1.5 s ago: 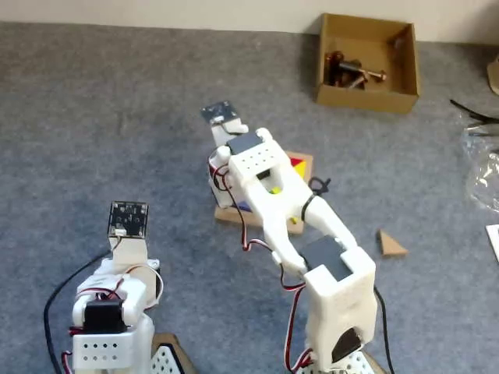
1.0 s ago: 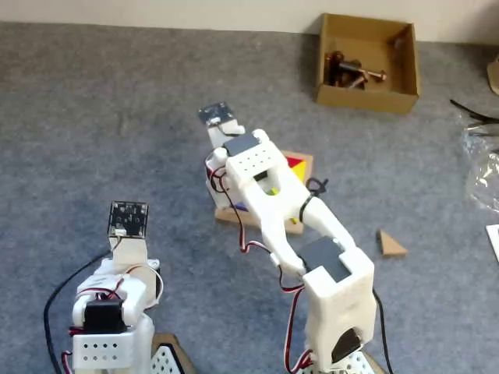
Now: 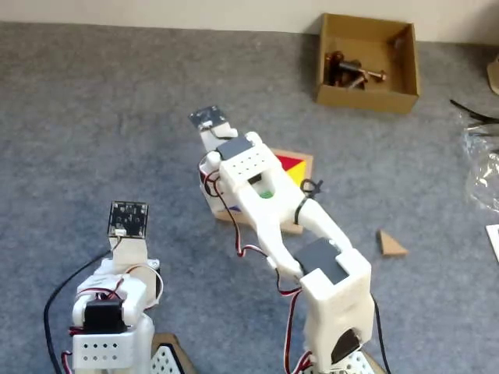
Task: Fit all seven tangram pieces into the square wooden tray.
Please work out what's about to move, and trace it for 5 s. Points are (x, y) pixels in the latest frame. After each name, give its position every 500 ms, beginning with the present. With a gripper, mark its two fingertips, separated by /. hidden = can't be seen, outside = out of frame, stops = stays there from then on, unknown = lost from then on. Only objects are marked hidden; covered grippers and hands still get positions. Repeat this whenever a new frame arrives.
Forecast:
right gripper: (226, 198)/(235, 194) (225, 201)/(233, 197) (224, 203)/(232, 199) (223, 206)/(231, 202) (224, 207)/(231, 203) (228, 208)/(235, 204) (234, 208)/(242, 204) (243, 205)/(251, 202) (243, 205)/(251, 202) (239, 196)/(247, 193) (242, 187)/(250, 184)

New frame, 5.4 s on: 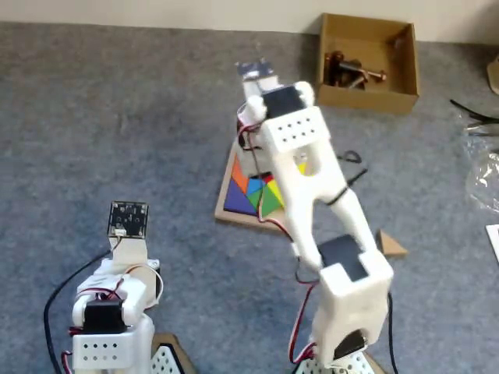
right gripper: (259, 170)/(267, 168) (317, 168)/(324, 168) (359, 206)/(368, 206) (392, 236)/(404, 235) (405, 247)/(421, 244) (407, 251)/(425, 247) (397, 251)/(416, 243) (387, 252)/(407, 239) (384, 253)/(404, 239) (384, 254)/(402, 239) (384, 254)/(398, 240)

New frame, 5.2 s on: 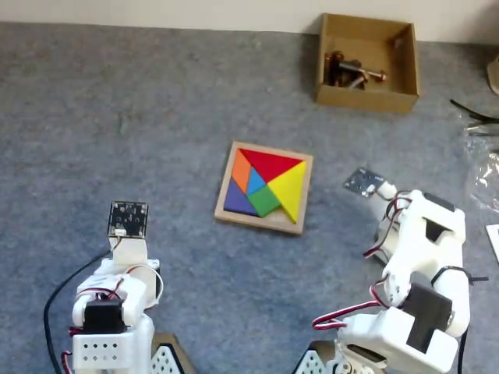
right gripper: (384, 254)/(397, 241) (384, 254)/(397, 241) (377, 253)/(391, 241) (347, 240)/(363, 230) (308, 223)/(325, 218) (280, 209)/(298, 209) (270, 205)/(288, 208) (273, 202)/(288, 213) (273, 207)/(287, 218) (270, 206)/(283, 218) (269, 205)/(282, 219)

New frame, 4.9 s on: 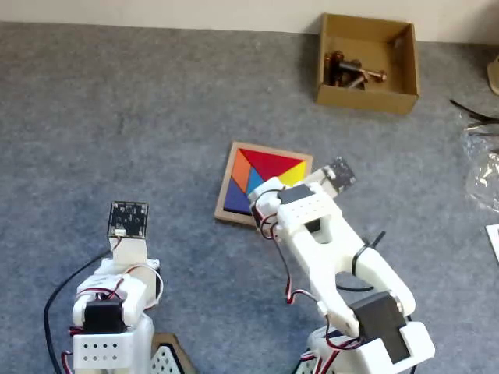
right gripper: (269, 205)/(282, 219) (269, 203)/(281, 218) (269, 203)/(281, 218) (269, 202)/(281, 218) (269, 201)/(281, 217) (276, 200)/(285, 217) (276, 201)/(285, 218) (273, 206)/(284, 221) (266, 207)/(279, 221) (256, 203)/(271, 219) (256, 201)/(270, 218)

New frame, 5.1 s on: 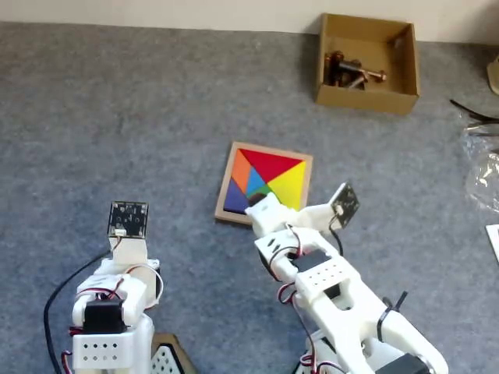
right gripper: (257, 200)/(270, 218) (247, 209)/(261, 221) (255, 220)/(267, 225) (264, 233)/(273, 232) (287, 230)/(294, 229) (309, 227)/(315, 227) (299, 222)/(305, 220) (281, 219)/(286, 218) (273, 218)/(278, 216) (277, 216)/(282, 214) (294, 203)/(299, 201)

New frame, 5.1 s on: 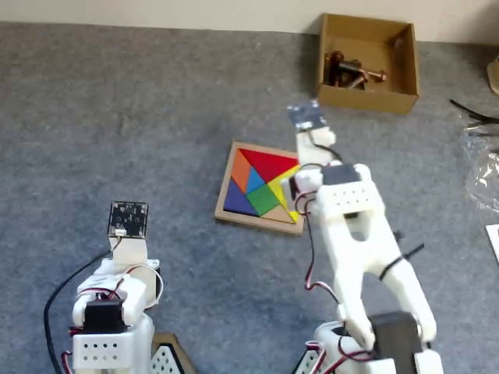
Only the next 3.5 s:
right gripper: (296, 201)/(302, 199) (329, 186)/(334, 186) (345, 189)/(351, 189) (346, 199)/(352, 198) (347, 209)/(353, 209) (348, 217)/(353, 217) (346, 216)/(351, 216) (332, 225)/(338, 225)

